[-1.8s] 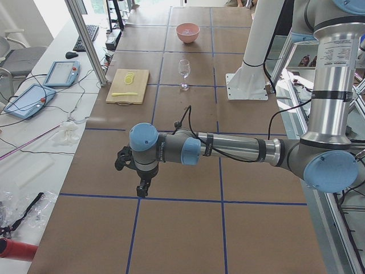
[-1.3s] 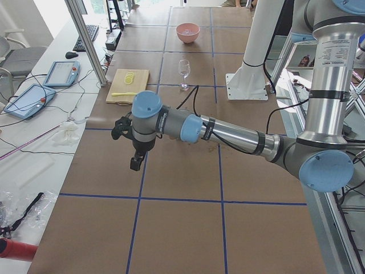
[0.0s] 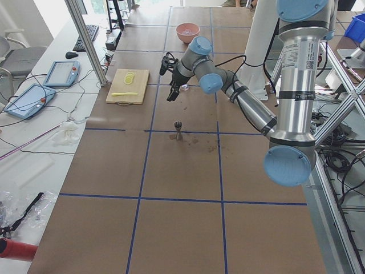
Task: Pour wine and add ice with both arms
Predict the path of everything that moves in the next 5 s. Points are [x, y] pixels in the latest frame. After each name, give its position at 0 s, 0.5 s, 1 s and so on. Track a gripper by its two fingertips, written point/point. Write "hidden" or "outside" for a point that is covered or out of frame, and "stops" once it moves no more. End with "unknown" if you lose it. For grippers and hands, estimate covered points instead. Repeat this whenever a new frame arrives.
robot's left gripper: [168, 100]/[171, 87] [184, 107]/[184, 94] [191, 113]/[190, 101] [193, 124]/[190, 112] [189, 129]/[187, 117] [186, 131]/[184, 119] [185, 135]/[183, 124] [183, 137]/[181, 126] [179, 136]/[177, 126] [177, 136]/[175, 129] [176, 135]/[175, 131]

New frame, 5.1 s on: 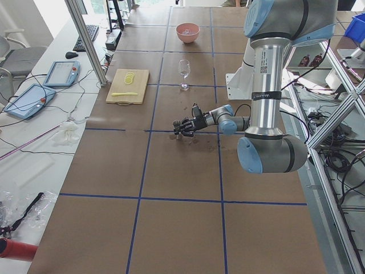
small steel jigger: [177, 130] [173, 113] [172, 98] [172, 83] [172, 72] [173, 65] [174, 63] [175, 63] [177, 64] [178, 65] [180, 66]
robot's left gripper: [175, 134]/[174, 131] [170, 119]/[170, 116] [169, 96]/[169, 93] [168, 85]/[169, 82] [168, 74]/[169, 72] [168, 67]/[170, 66] [170, 66]/[171, 65] [172, 65]/[173, 64] [173, 66]/[174, 65] [175, 67]/[176, 67] [176, 68]/[178, 68]
robot's right gripper: [178, 6]/[180, 3] [178, 6]/[180, 3] [179, 6]/[180, 3] [179, 6]/[180, 3] [178, 7]/[179, 4] [178, 8]/[179, 5] [180, 17]/[181, 12] [184, 23]/[185, 18] [187, 25]/[188, 20] stops

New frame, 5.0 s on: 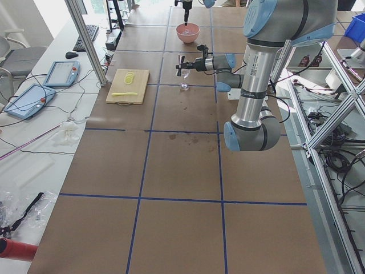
small steel jigger: [180, 66] [182, 65] [182, 63] [182, 61] [181, 60] [182, 59] [182, 58] [181, 61] [180, 64] [179, 67] [179, 72]
robot's left gripper: [176, 68]/[178, 68] [178, 67]/[179, 67] [178, 64]/[180, 66] [178, 62]/[179, 64] [178, 60]/[179, 63] [177, 59]/[178, 62] [177, 59]/[178, 62] [176, 58]/[176, 61] [175, 60]/[176, 62] [174, 68]/[175, 70] [174, 75]/[175, 77]

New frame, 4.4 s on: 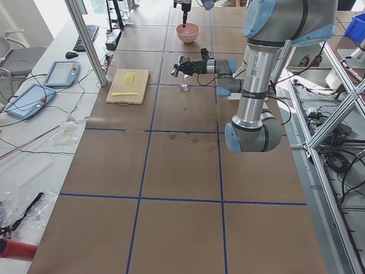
small steel jigger: [179, 67] [179, 72] [179, 77] [179, 81] [179, 84] [179, 87] [180, 92] [181, 98] [181, 105] [180, 114] [180, 121]
robot's left gripper: [174, 67]/[175, 69] [174, 75]/[175, 77] [174, 78]/[175, 80] [174, 80]/[175, 82] [174, 85]/[175, 87] [174, 90]/[175, 91] [175, 94]/[176, 95] [177, 99]/[178, 99] [177, 109]/[178, 108] [177, 118]/[178, 116] [176, 123]/[177, 121]
robot's right gripper: [185, 29]/[186, 24] [185, 32]/[186, 27] [187, 34]/[188, 29] [188, 34]/[189, 30] [189, 34]/[189, 32] [189, 31]/[189, 30] [188, 30]/[188, 29] stops

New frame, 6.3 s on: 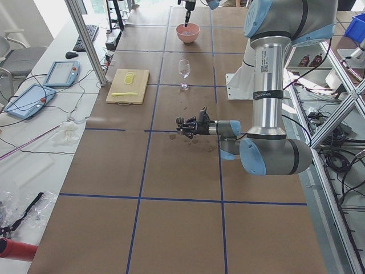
robot's left gripper: [177, 128]/[178, 126] [177, 129]/[178, 126] [177, 130]/[178, 128] [178, 130]/[179, 128] [178, 132]/[180, 126] [179, 135]/[183, 125] [181, 136]/[186, 124] [186, 137]/[191, 126] [195, 139]/[200, 127] [203, 130]/[207, 118] [202, 126]/[204, 114]
robot's right gripper: [187, 28]/[187, 27] [187, 28]/[187, 27] [186, 28]/[186, 27] [183, 22]/[183, 22] [179, 19]/[179, 18] [175, 18]/[174, 18] [172, 22]/[171, 22] [171, 24]/[171, 24] [171, 30]/[171, 29] [172, 39]/[171, 39] [179, 54]/[179, 53]

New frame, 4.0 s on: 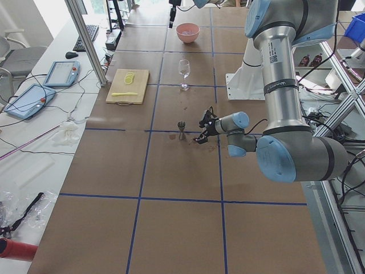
robot's left gripper: [195, 139]/[201, 127] [204, 129]/[207, 117] [202, 126]/[204, 114] [189, 119]/[192, 107] [178, 113]/[182, 101] [168, 115]/[173, 104] [146, 123]/[156, 114] [133, 137]/[146, 127] [135, 155]/[146, 140] [142, 173]/[149, 154] [148, 183]/[153, 164]
robot's right gripper: [171, 30]/[171, 30] [172, 40]/[172, 40] [180, 54]/[179, 54] [183, 61]/[182, 60] [184, 61]/[184, 60] [184, 61]/[183, 59] [179, 54]/[179, 50] [172, 41]/[171, 35] [169, 27]/[167, 20] [171, 16]/[169, 10] [173, 11]/[171, 6]

